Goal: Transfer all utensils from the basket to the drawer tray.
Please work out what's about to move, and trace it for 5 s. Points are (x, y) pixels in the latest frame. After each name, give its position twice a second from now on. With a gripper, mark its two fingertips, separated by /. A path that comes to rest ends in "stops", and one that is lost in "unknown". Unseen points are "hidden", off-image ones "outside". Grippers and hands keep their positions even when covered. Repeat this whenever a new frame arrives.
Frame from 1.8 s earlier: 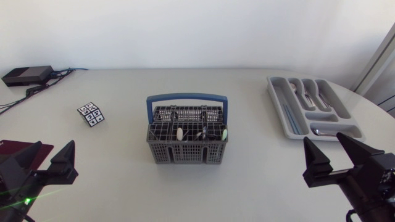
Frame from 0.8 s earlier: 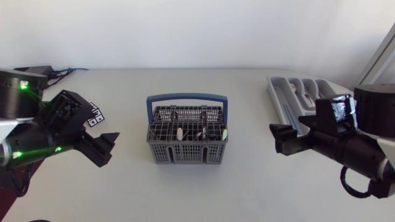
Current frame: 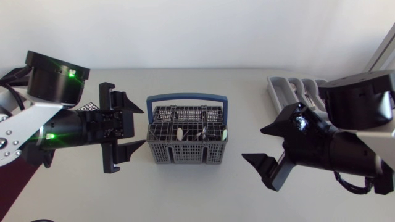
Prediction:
small metal spoon: (157, 140) (157, 140) (157, 140) (157, 140) (157, 133) (151, 114) (184, 107) (199, 110) (208, 115) (216, 122) (230, 128)
robot's left gripper: (144, 111)/(145, 141) (154, 114)/(145, 138) (159, 118)/(147, 140) (163, 125)/(149, 145) (159, 112)/(145, 135) (145, 79)/(131, 109) (170, 81)/(171, 81) (198, 95)/(198, 95) (201, 101)/(201, 101) (202, 101)/(202, 101) (200, 75)/(200, 75)
robot's right gripper: (241, 158)/(261, 133) (234, 168)/(250, 141) (221, 167)/(236, 138) (218, 167)/(232, 139) (216, 170)/(230, 140) (220, 169)/(235, 137) (225, 153)/(245, 120) (205, 131)/(225, 102) (208, 115)/(216, 103) (209, 114)/(210, 114) (218, 123)/(218, 123)

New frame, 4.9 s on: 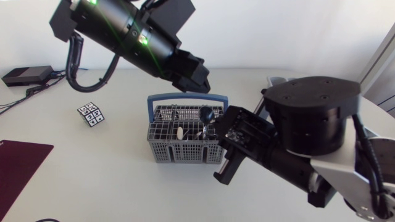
small metal spoon: (219, 129) (276, 120) (310, 128) (333, 124) (338, 126) (332, 132) (330, 133) (330, 133) (330, 133) hidden hidden
robot's left gripper: (204, 88)/(204, 88) (182, 66)/(182, 66) (172, 82)/(172, 82) (169, 96)/(170, 96) (178, 110)/(178, 110) (172, 108)/(187, 133) (170, 116)/(184, 143) (178, 117)/(190, 146) (180, 114)/(193, 143) (176, 115)/(190, 143) (173, 118)/(187, 145)
robot's right gripper: (213, 122)/(214, 122) (264, 116)/(265, 116) (297, 127)/(297, 127) (326, 124)/(326, 123) (331, 128)/(332, 126) (328, 129)/(329, 120) (294, 132)/(297, 119) (265, 133)/(270, 118) (243, 141)/(248, 125) (231, 145)/(237, 130) (229, 148)/(235, 132)

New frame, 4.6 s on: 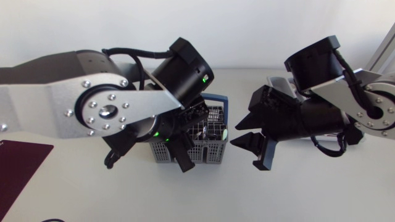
robot's left gripper: (175, 117)/(188, 144) (174, 118)/(187, 145) (178, 123)/(190, 149) (181, 122)/(193, 147) (180, 124)/(193, 148) (184, 120)/(197, 145) (184, 117)/(197, 142) (183, 120)/(196, 144) (182, 118)/(195, 142) (187, 119)/(187, 119) (181, 106)/(181, 107)
robot's right gripper: (230, 145)/(236, 130) (229, 147)/(234, 132) (226, 149)/(231, 133) (225, 152)/(231, 137) (225, 153)/(231, 137) (226, 154)/(232, 139) (225, 153)/(231, 138) (225, 155)/(231, 139) (226, 157)/(232, 141) (227, 158)/(233, 142) (229, 154)/(235, 136)

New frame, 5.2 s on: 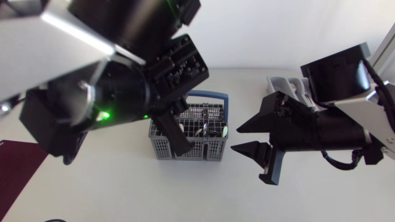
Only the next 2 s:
small metal spoon: (193, 117) (207, 113) (211, 114) (213, 118) (214, 120)
robot's left gripper: (182, 95)/(182, 96) (196, 91)/(196, 91) (207, 99)/(207, 100) (205, 100)/(205, 100) (198, 82)/(198, 82)
robot's right gripper: (231, 151)/(237, 133) (222, 126)/(232, 106) (206, 122)/(217, 104) (211, 114)/(212, 112) (214, 126)/(214, 126)

